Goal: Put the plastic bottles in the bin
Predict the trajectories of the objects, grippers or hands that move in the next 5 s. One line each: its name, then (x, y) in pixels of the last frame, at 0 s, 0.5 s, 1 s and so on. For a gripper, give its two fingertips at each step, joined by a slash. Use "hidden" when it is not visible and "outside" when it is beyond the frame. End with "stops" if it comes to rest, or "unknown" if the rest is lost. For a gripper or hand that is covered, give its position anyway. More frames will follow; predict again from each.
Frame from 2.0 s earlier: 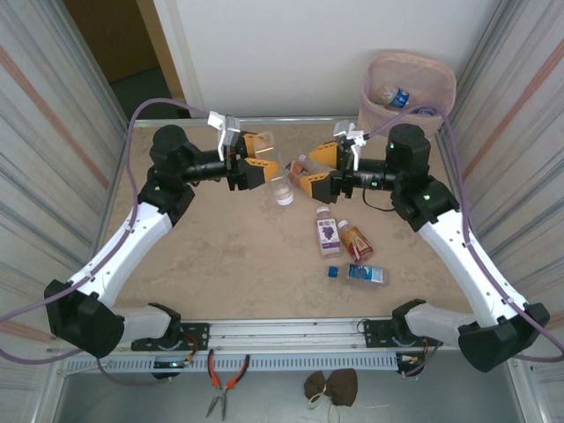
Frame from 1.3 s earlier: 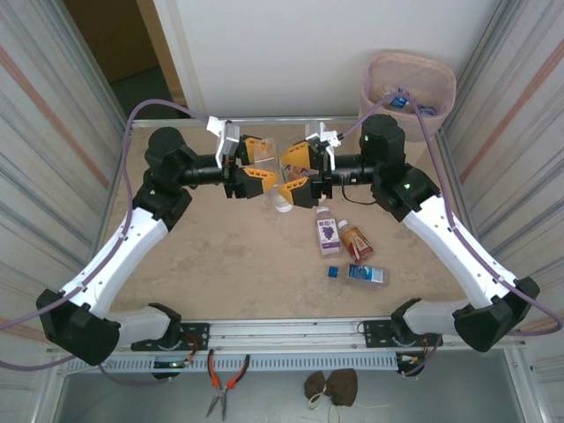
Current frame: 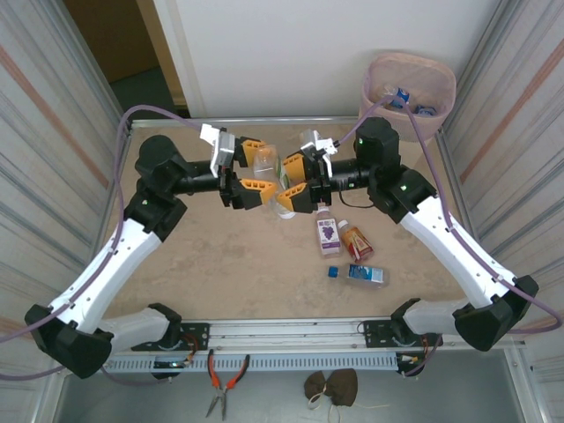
clear bottle with green and white label: (274, 180) (336, 120) (394, 81) (413, 76) (412, 78) (412, 87) (411, 90) stops
robot's left gripper: (275, 157)/(275, 186) (256, 149)/(265, 182) (256, 151)/(266, 182) (256, 152)/(266, 180) (257, 153)/(267, 179) (256, 154)/(268, 179) (255, 155)/(267, 180) (253, 156)/(266, 180) (252, 156)/(266, 179) (253, 159)/(266, 181) (253, 167)/(266, 187)
robot's right gripper: (278, 195)/(277, 174) (316, 138)/(325, 125) (393, 73)/(405, 85) (423, 57)/(422, 77) (413, 69)/(410, 91) (416, 60)/(412, 87) (409, 50)/(413, 75) (385, 72)/(405, 86) (337, 160)/(361, 163) (323, 207)/(348, 207) (314, 218)/(339, 217)

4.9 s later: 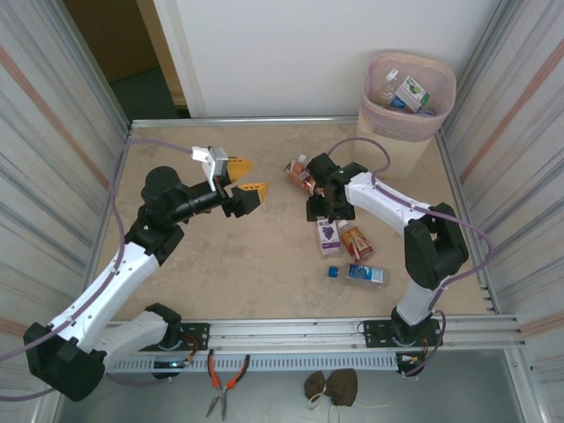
bottle with purple grape label: (328, 233) (328, 233) (329, 233) (325, 237) (322, 236) (320, 219) (318, 202) (361, 138) (404, 74) (431, 64) (433, 84)
robot's left gripper: (253, 166)/(266, 187) (255, 170)/(268, 189) (258, 169)/(270, 189) (257, 169)/(270, 188) (255, 169)/(268, 189) (251, 171)/(265, 191) (247, 179)/(262, 198) stops
robot's right gripper: (315, 217)/(340, 216) (311, 223)/(335, 221) (312, 225)/(335, 223) (308, 230)/(331, 226) (309, 230)/(330, 227) (310, 230)/(329, 227) (308, 189)/(329, 189) (362, 121)/(382, 128) (407, 56)/(427, 65) (439, 37)/(461, 44) (431, 73)/(451, 79)

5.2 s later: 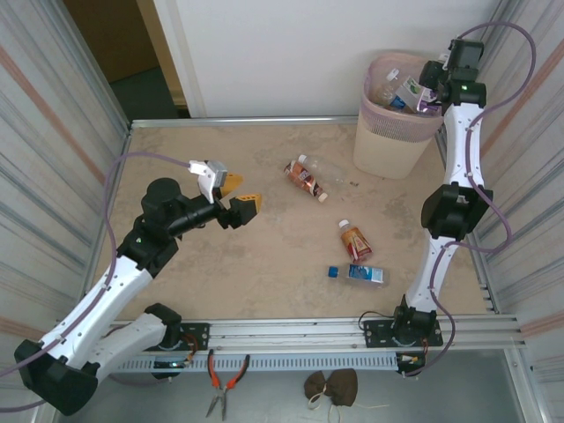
clear bottle with green and white label: (411, 93) (410, 93) (407, 94) (401, 95) stops
bottle with purple grape label: (430, 92) (419, 85) (414, 89) (413, 100) stops
robot's right gripper: (431, 73)/(451, 79) (430, 72)/(455, 80) (429, 66)/(453, 73) (416, 84)/(431, 89) (419, 87)/(432, 93) (411, 85)/(427, 90) (358, 157)/(376, 157) (331, 210)/(348, 206) (333, 224)/(348, 219) (336, 229)/(346, 225) (338, 223)/(346, 219)

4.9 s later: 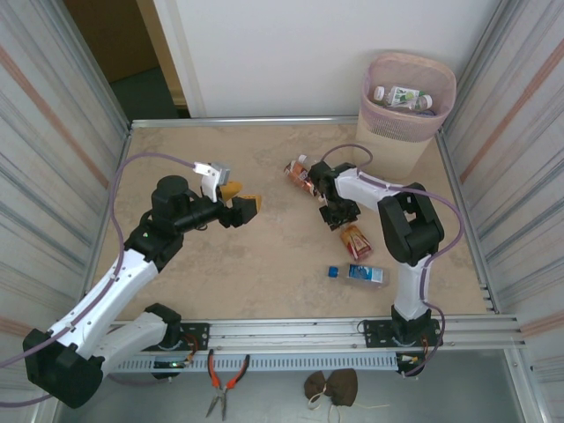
bottle with red and gold label: (354, 241) (351, 219) (355, 176) (385, 121) (403, 83) (390, 92) (388, 95) stops
robot's left gripper: (243, 187)/(260, 199) (242, 186)/(259, 199) (242, 187)/(259, 199) (241, 188)/(259, 200) (238, 186)/(257, 198) (236, 187)/(255, 198) (236, 187)/(255, 198) (235, 188)/(254, 198) stops
robot's right gripper: (338, 226)/(346, 222) (336, 200)/(345, 198) (357, 143)/(365, 146) (411, 84)/(416, 91) (433, 60)/(436, 68) (403, 73)/(407, 81) (399, 70)/(410, 83) (411, 47)/(421, 56) (382, 63)/(394, 69) (344, 136)/(362, 130) (326, 238)/(334, 221)

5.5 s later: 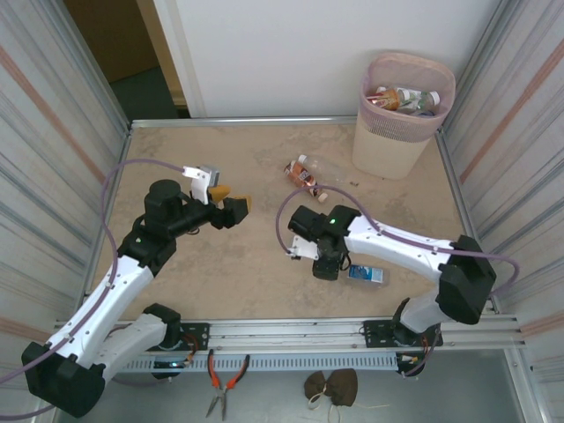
bottle with blue cap and label: (360, 274) (360, 274) (358, 273) (357, 271) (355, 269) (334, 248) (327, 195) (355, 131) (396, 78) (410, 67) (400, 74)
robot's left gripper: (231, 190)/(250, 200) (231, 190)/(250, 200) (231, 190)/(250, 200) (231, 190)/(250, 200) (231, 190)/(250, 200) (231, 190)/(250, 200) (231, 188)/(250, 198) (230, 188)/(249, 198) (230, 187)/(249, 197) (233, 181)/(253, 189) (235, 178)/(255, 185)
robot's right gripper: (326, 271)/(328, 251) (328, 280)/(330, 262) (330, 281)/(332, 266) (331, 278)/(331, 269) (326, 273)/(328, 264) (311, 233)/(316, 226) (319, 167)/(326, 165) (366, 97)/(374, 99) (431, 47)/(436, 52) (441, 37)/(445, 43) (421, 56)/(424, 62)

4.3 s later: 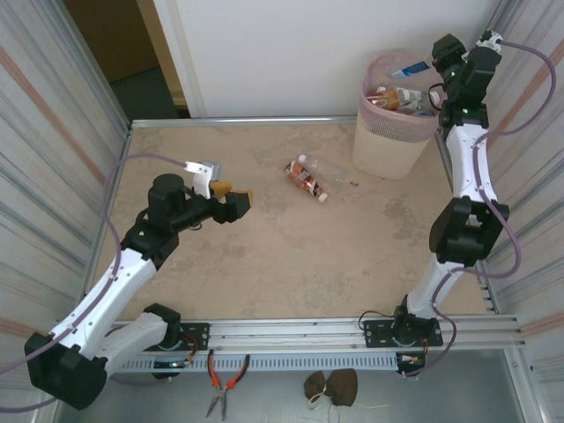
bottle with blue cap and label: (414, 63) (404, 71) (398, 78) (403, 79) stops
brown coffee bottle: (305, 180) (305, 180) (305, 180) (305, 180) (305, 180) (305, 180) (305, 180) (305, 180) (303, 182) (300, 174) (310, 145)
robot's left gripper: (232, 186)/(252, 195) (234, 178)/(254, 185) (235, 177)/(254, 184) (233, 175)/(253, 183) (231, 174)/(250, 183) (231, 175)/(251, 183) (229, 175)/(249, 183) stops
robot's right gripper: (445, 39)/(449, 45) (429, 47)/(433, 53) (418, 59)/(426, 69) (433, 44)/(447, 53) (394, 66)/(407, 69) (317, 130)/(330, 125) (290, 166)/(305, 155) (284, 174)/(298, 161) (287, 184)/(298, 173) (284, 178)/(295, 169) (289, 138)/(302, 130)

